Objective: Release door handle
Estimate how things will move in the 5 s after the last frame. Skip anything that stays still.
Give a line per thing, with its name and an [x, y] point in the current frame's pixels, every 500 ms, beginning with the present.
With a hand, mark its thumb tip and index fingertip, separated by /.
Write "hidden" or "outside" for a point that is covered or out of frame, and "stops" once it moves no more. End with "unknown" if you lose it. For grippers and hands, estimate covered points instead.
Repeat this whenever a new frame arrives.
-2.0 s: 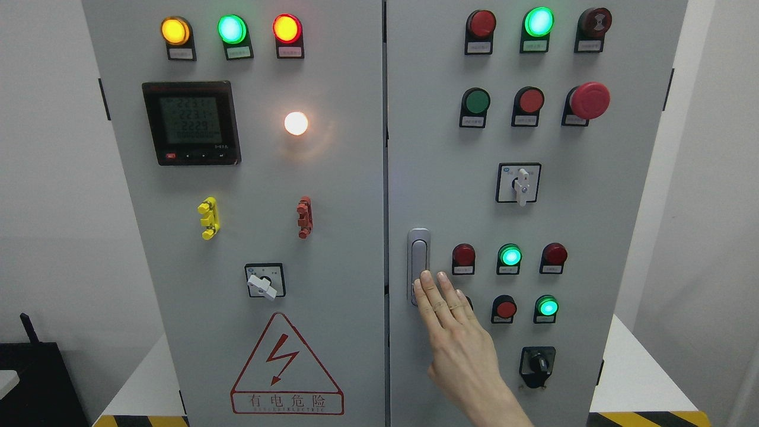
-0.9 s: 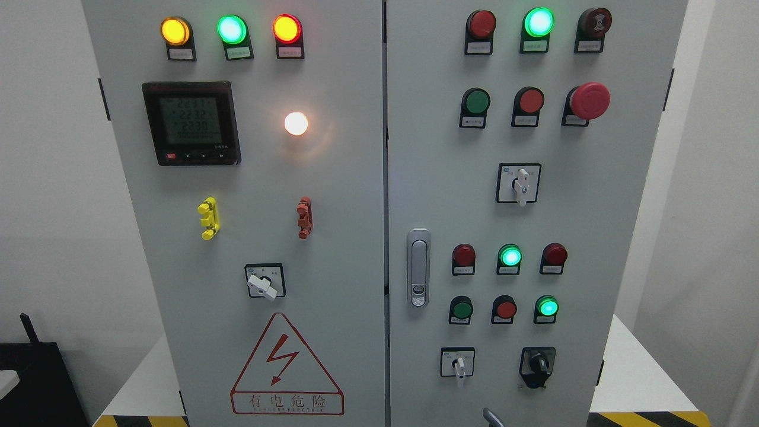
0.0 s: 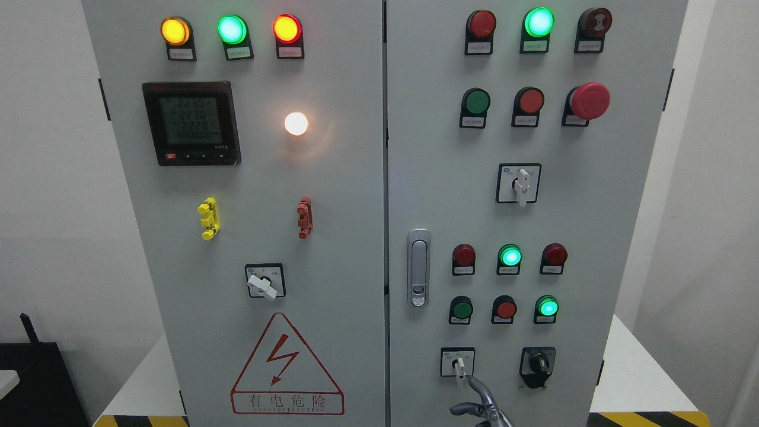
robot hand: [432, 426]/[452, 410] [409, 423]/[444, 350] [395, 400]/[423, 327] [391, 379]/[417, 309] [390, 368]/[416, 303] stops

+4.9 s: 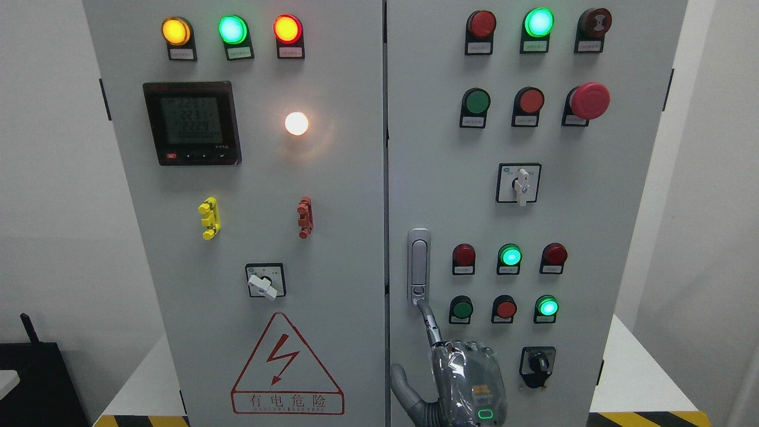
robot hand: [396, 366]/[420, 302] [394, 364]/[417, 299] [393, 364]/[417, 299] [393, 365]/[417, 301] [391, 366]/[416, 302] [392, 360]/[418, 299] [393, 357]/[419, 297] [394, 361]/[420, 298] [397, 366]/[420, 313] [403, 366]/[427, 342] [405, 355]/[439, 354]

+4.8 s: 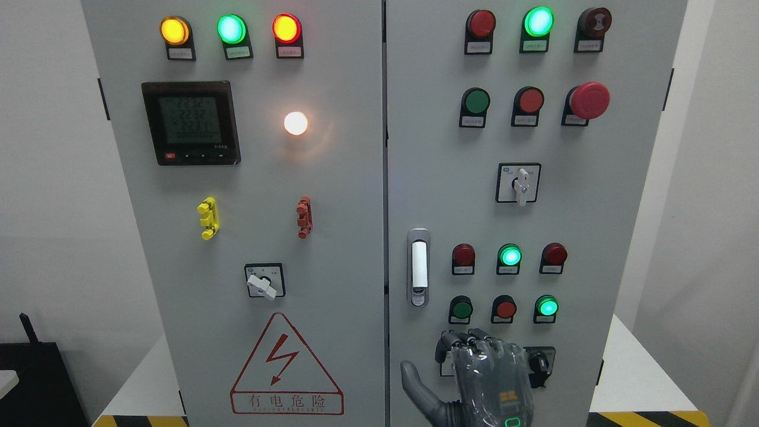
robot hand: [406, 363]/[439, 359] [405, 343]/[439, 345] [404, 323]/[440, 330] [401, 308]/[439, 320] [397, 303]/[436, 319] [395, 302]/[435, 321] [393, 302]/[433, 322] [391, 301]/[431, 321] [391, 294]/[431, 314] [394, 288]/[432, 309] [397, 286]/[433, 308]

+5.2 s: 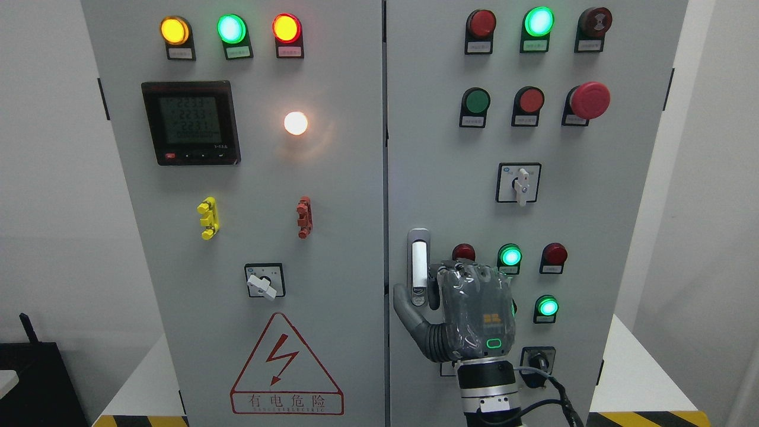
silver door handle: [420, 263] [420, 263] [420, 263] [420, 263] [423, 263] [426, 263] [428, 262] [432, 261] [432, 259] stops
robot hand: [398, 285]/[434, 307] [401, 285]/[435, 308] [405, 285]/[439, 308] [408, 285]/[443, 308] [413, 283]/[448, 308] [417, 281]/[454, 308] [421, 280]/[457, 307] [432, 279]/[467, 304] [436, 277]/[471, 302] [440, 274]/[474, 300] [443, 271]/[476, 298]

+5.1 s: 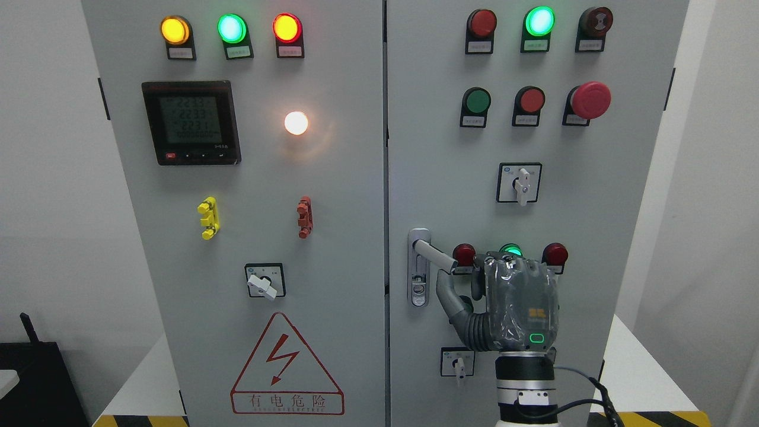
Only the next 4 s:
robot hand: [444, 270]/[477, 298] [446, 266]/[479, 293] [446, 264]/[480, 293] [447, 270]/[481, 300] [449, 284]/[482, 314] [458, 302]/[490, 320] [479, 311]/[510, 294] [500, 321]/[530, 268] [512, 326]/[542, 253]

